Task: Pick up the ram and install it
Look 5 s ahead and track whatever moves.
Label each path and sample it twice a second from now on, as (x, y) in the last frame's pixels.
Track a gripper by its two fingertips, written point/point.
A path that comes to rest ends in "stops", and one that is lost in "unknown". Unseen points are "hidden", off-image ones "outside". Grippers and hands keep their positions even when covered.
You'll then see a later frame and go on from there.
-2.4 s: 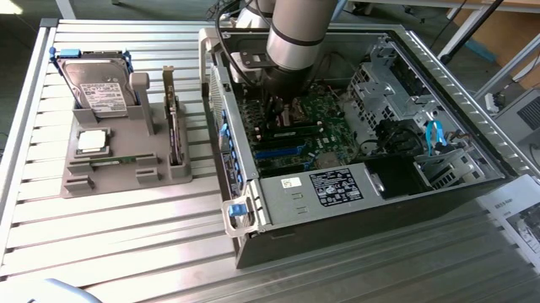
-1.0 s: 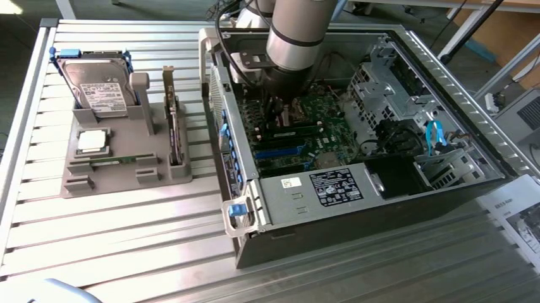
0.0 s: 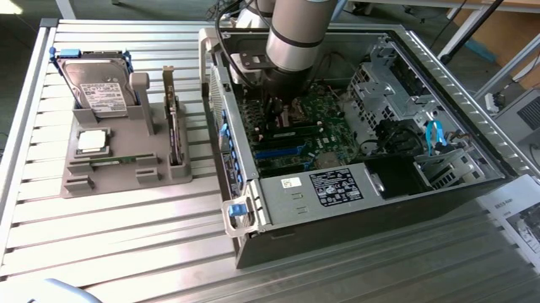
metal CPU socket lever: (267, 113) (267, 113) (267, 112) (267, 111) (266, 108) (266, 105) (266, 102) (265, 99) (265, 96) stops
gripper: (267, 133)/(267, 133) (267, 133)/(267, 133) (268, 131)/(268, 131) (269, 129)/(269, 129) (269, 126)/(269, 126) (270, 123)/(270, 123) (271, 119)/(271, 120) (272, 117)/(272, 117) (273, 114)/(273, 114) stops

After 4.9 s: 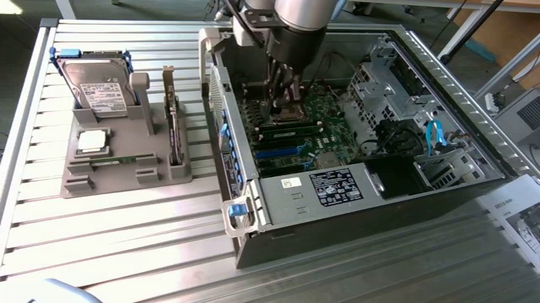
gripper: (274, 112)/(274, 112) (274, 111)/(274, 111) (274, 111)/(274, 111) (278, 110)/(279, 110) (284, 110)/(284, 110) (291, 109)/(291, 109) (298, 109)/(298, 109) (305, 108)/(305, 108) (311, 108)/(311, 108) stops

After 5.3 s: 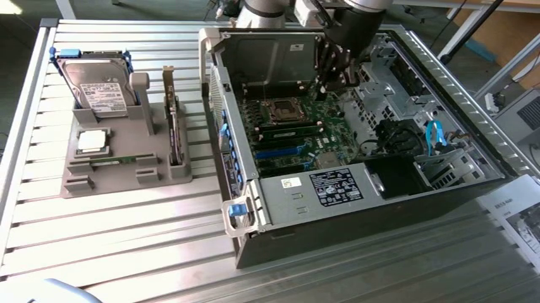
gripper: (317, 102)/(317, 102) (323, 88)/(323, 88) stops

